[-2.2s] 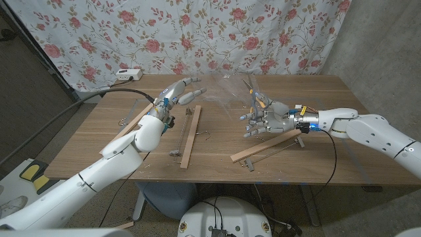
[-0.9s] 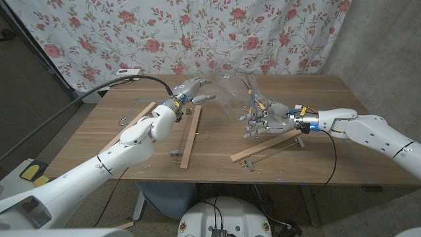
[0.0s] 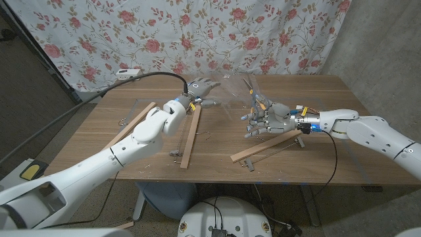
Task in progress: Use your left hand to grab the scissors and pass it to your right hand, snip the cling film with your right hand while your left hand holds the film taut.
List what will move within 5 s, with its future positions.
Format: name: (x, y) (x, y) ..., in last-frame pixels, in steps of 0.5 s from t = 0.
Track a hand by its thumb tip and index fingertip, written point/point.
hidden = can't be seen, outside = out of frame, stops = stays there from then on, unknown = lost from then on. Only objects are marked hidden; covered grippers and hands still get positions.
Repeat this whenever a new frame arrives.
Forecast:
left robot hand: (221, 102)/(220, 84) (213, 106)/(218, 90) (213, 107)/(217, 92) (213, 107)/(217, 93) (214, 107)/(217, 94) (214, 106)/(218, 94) (214, 105)/(218, 94) (214, 103)/(217, 94) (213, 99)/(216, 91) (213, 95)/(215, 88) (211, 94)/(212, 87)

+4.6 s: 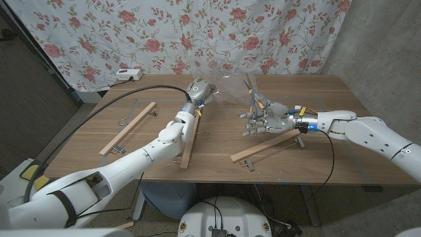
grey and orange scissors: (254, 99) (255, 101) (253, 107) (249, 113) (247, 116) (245, 117) (243, 116) (240, 115) (237, 114) (234, 113) (230, 112)
left robot hand: (212, 94)/(214, 87) (210, 93)/(212, 87) (210, 94)/(210, 88) (212, 95)/(210, 90) (212, 96)/(211, 90) (213, 97)/(212, 90) (214, 97)/(213, 90) (215, 97)/(214, 91) (215, 98)/(213, 92) (213, 100)/(211, 94) (210, 102)/(209, 95)
right robot hand: (255, 94)/(240, 117) (255, 96)/(241, 119) (254, 101)/(240, 124) (249, 107)/(237, 132) (246, 110)/(233, 136) (244, 109)/(231, 138) (242, 107)/(227, 137) (238, 105)/(223, 135) (234, 103)/(219, 134) (230, 103)/(217, 135) (226, 103)/(214, 135)

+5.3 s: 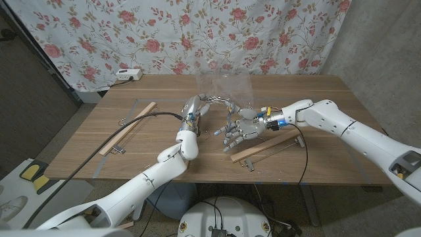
left robot hand: (209, 103)/(207, 97) (208, 106)/(205, 99) (207, 109)/(204, 101) (206, 110)/(203, 102) stops
right robot hand: (225, 102)/(214, 134) (224, 101)/(215, 132) (223, 102)/(214, 132) (223, 101)/(215, 130) (222, 100)/(216, 128) (222, 102)/(216, 127) (221, 103)/(216, 127) (222, 109)/(216, 127) (222, 115)/(216, 127) (224, 118)/(217, 127) (226, 118)/(218, 126)

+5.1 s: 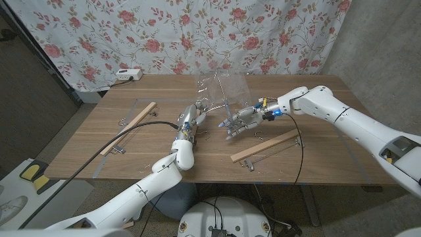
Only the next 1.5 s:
left robot hand: (205, 113)/(203, 105) (203, 112)/(200, 104) (199, 111)/(197, 105) (196, 114)/(195, 107)

